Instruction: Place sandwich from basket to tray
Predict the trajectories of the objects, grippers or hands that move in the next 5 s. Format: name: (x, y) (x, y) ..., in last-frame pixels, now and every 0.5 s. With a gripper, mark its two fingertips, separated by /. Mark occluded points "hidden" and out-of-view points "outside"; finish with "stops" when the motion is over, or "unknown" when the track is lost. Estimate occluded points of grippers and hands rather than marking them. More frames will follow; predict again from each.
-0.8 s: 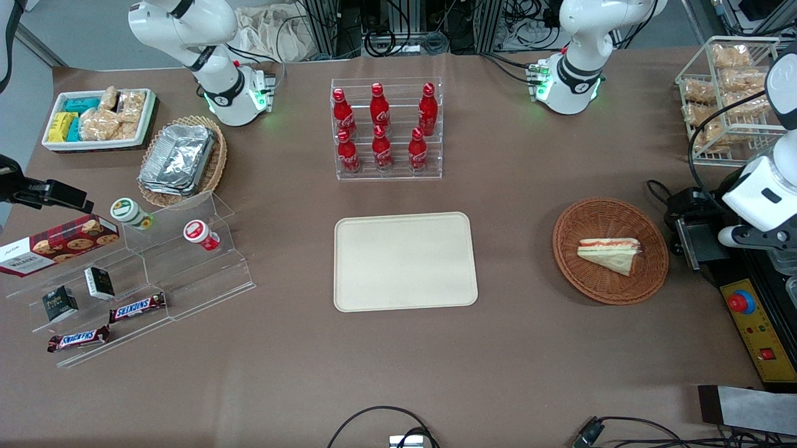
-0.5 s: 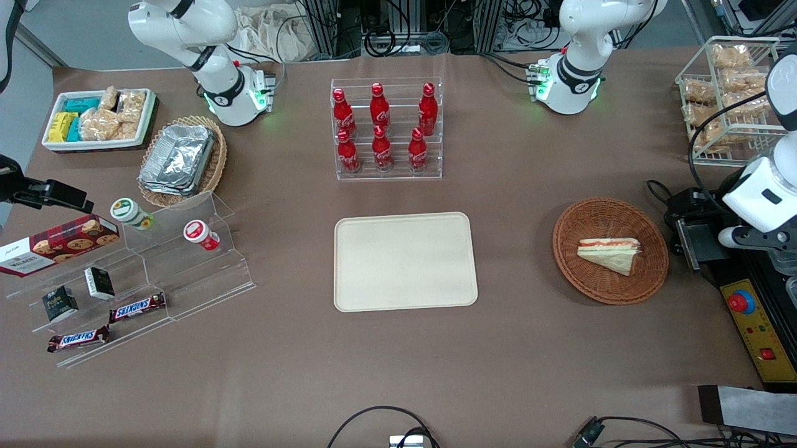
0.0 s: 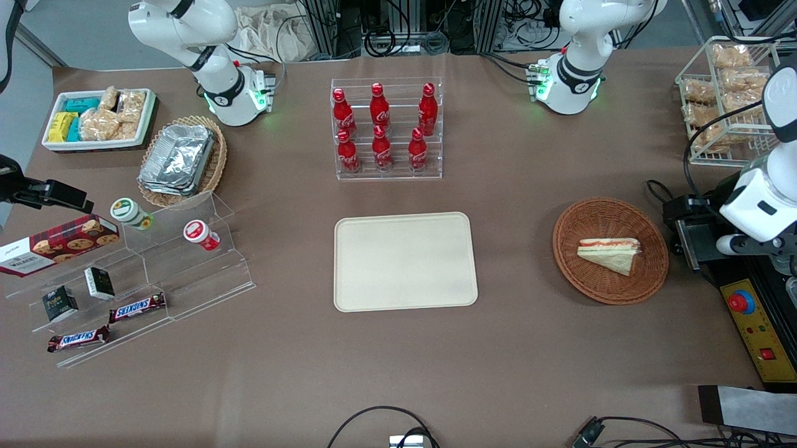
wrapped triangular sandwich: (610, 254) (610, 254) (610, 254) (610, 254) (610, 253) (617, 246) (615, 234) (553, 229) (466, 244) (450, 248) (450, 248)
gripper: (667, 219)/(715, 218) (654, 245)/(689, 228) (629, 256)/(655, 236) (622, 255)/(645, 234) (614, 261)/(632, 239) (620, 260)/(629, 251) (643, 235)/(650, 231) (547, 238)/(556, 236) (459, 255)/(466, 254) (443, 250)/(458, 249) (451, 261)/(487, 256)

